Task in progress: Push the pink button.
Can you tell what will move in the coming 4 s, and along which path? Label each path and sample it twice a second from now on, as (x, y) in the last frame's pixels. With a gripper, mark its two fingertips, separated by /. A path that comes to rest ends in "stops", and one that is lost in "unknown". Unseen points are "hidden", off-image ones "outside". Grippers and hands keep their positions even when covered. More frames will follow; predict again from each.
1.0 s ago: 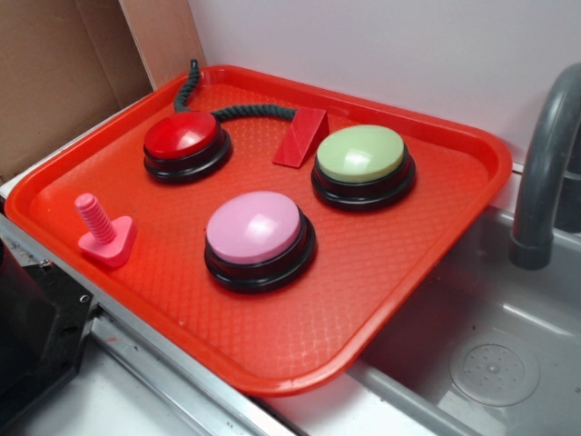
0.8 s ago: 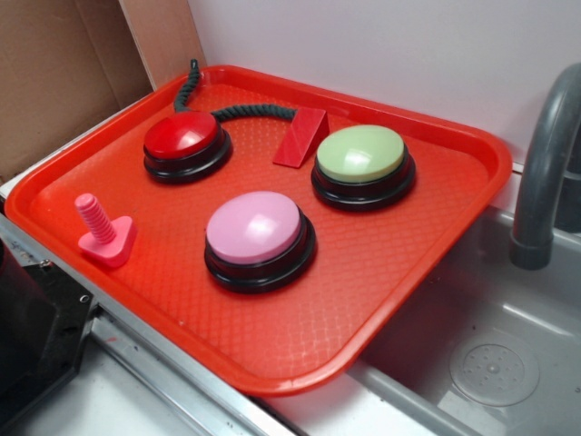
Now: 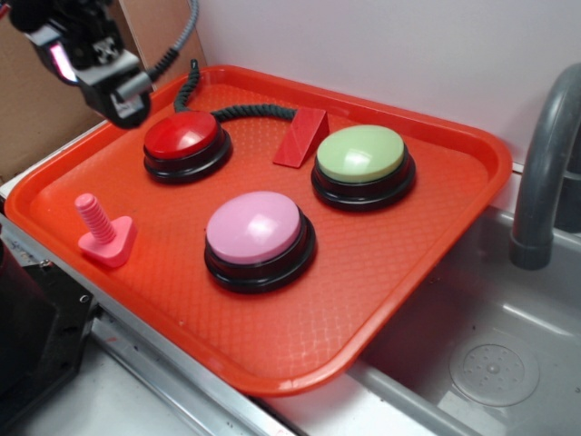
robot's right gripper: (98, 93)/(141, 125) (179, 139)/(212, 170) (228, 175)/(263, 209) (253, 183)/(288, 228) (197, 154)/(231, 205) (175, 139)/(211, 181) (176, 138)/(210, 172) (169, 123)/(205, 155) (160, 116)/(198, 147)

